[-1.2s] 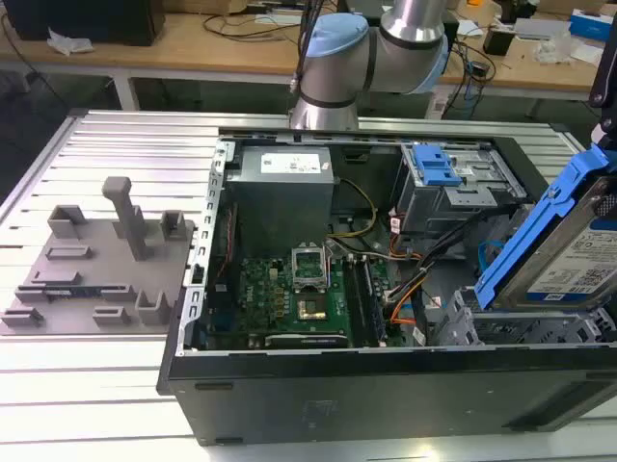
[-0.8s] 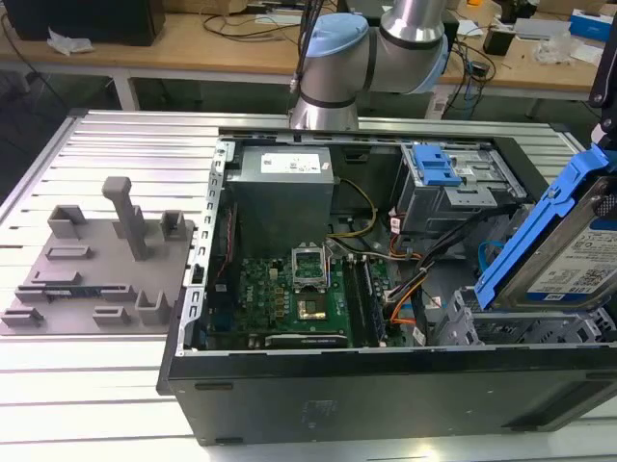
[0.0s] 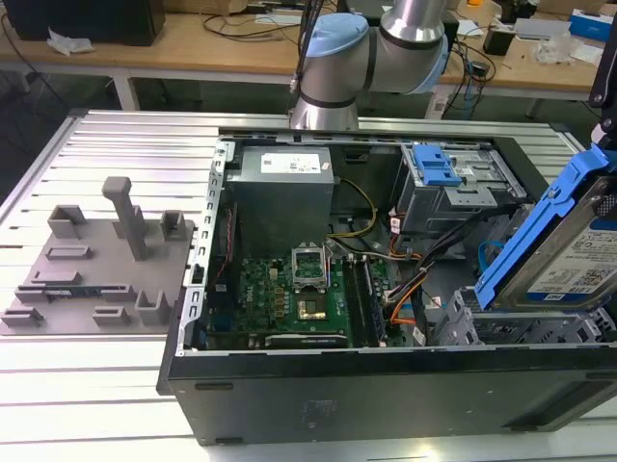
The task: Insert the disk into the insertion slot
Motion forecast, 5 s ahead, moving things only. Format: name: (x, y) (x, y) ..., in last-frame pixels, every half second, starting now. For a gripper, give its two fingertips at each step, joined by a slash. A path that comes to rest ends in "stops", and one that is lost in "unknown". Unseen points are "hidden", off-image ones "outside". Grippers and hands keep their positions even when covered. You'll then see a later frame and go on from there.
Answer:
hard drive in blue caddy: (584, 237) (586, 235) (588, 233) (590, 231) (591, 230) (590, 231) (585, 230) (579, 228) (572, 229) (567, 230) (564, 233)
gripper: (588, 184)/(611, 211) (586, 181)/(608, 208) (593, 178)/(614, 205) (593, 180)/(615, 208) (593, 180)/(614, 208) (589, 180)/(610, 207) (583, 180)/(603, 206) (576, 180)/(595, 206) (569, 180)/(588, 206) (563, 183)/(581, 208) (560, 186)/(578, 211)

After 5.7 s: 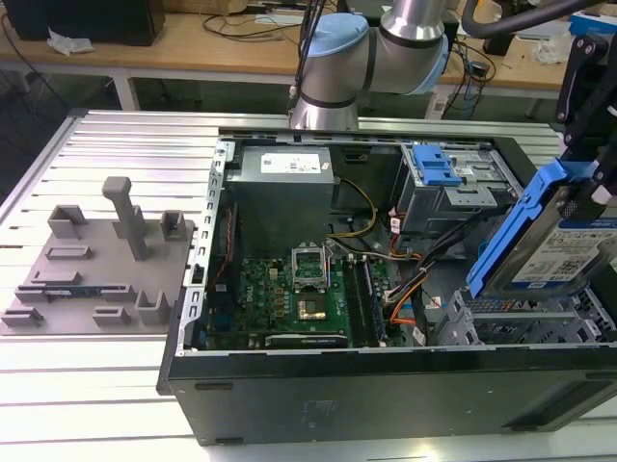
hard drive in blue caddy: (562, 235) (560, 237) (558, 239) (556, 242) (555, 245) (554, 248) (558, 245) (562, 242) (564, 237) stops
gripper: (558, 189)/(576, 213) (556, 191)/(573, 216) (555, 194)/(572, 219) (554, 197)/(571, 222) (552, 201)/(568, 226) (549, 205)/(565, 230) (547, 208)/(563, 232) (558, 190)/(576, 215) stops

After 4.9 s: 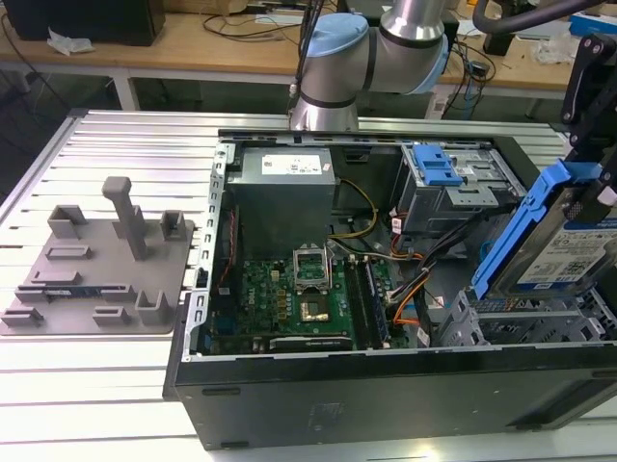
hard drive in blue caddy: (568, 237) (564, 241) (561, 245) (558, 250) (554, 254) (548, 262) (541, 270) (535, 279) (526, 291) (510, 314) (497, 333)
gripper: (563, 190)/(581, 215) (561, 192)/(578, 217) (559, 196)/(576, 221) (554, 202)/(571, 227) (550, 211)/(566, 236) (542, 223)/(557, 247) (535, 232)/(550, 257) (529, 243)/(542, 267) (525, 248)/(539, 273) stops

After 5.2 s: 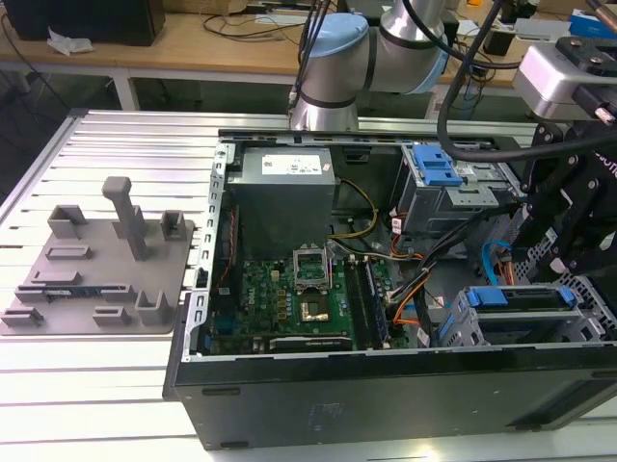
gripper: (524, 245)/(541, 276) (524, 245)/(541, 276) (524, 245)/(541, 276) (516, 230)/(532, 258) (526, 233)/(544, 260) (529, 238)/(549, 264) (518, 218)/(535, 241) (525, 214)/(544, 233) (545, 226)/(568, 243) (537, 230)/(556, 247) (525, 215)/(543, 229)

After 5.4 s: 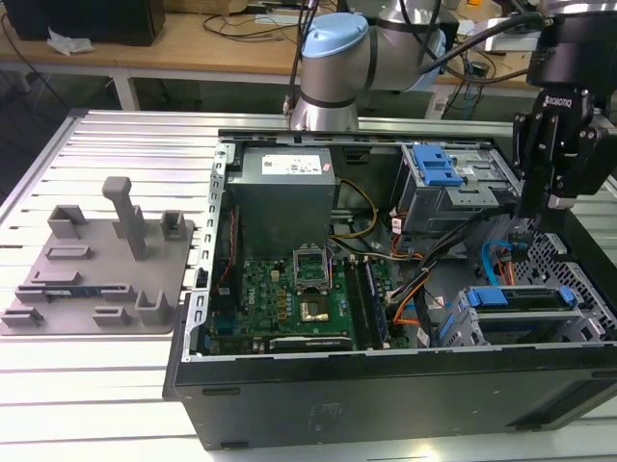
gripper: (531, 217)/(549, 230) (532, 220)/(550, 232) (526, 219)/(543, 230) (526, 220)/(542, 231) (522, 225)/(538, 236) (521, 228)/(537, 239) (519, 231)/(535, 242) (518, 231)/(533, 242) (517, 231)/(532, 240) stops

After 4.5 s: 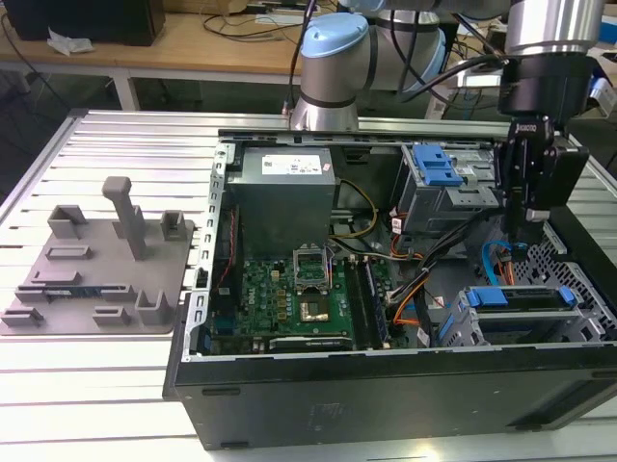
gripper: (515, 232)/(530, 242) (513, 230)/(528, 238) (515, 232)/(526, 238) (516, 233)/(527, 239) (515, 233)/(526, 239) (515, 232)/(525, 237) (518, 234)/(521, 236) (518, 234)/(521, 236) (518, 236)/(521, 237) (521, 241)/(524, 243) (523, 243)/(526, 246)

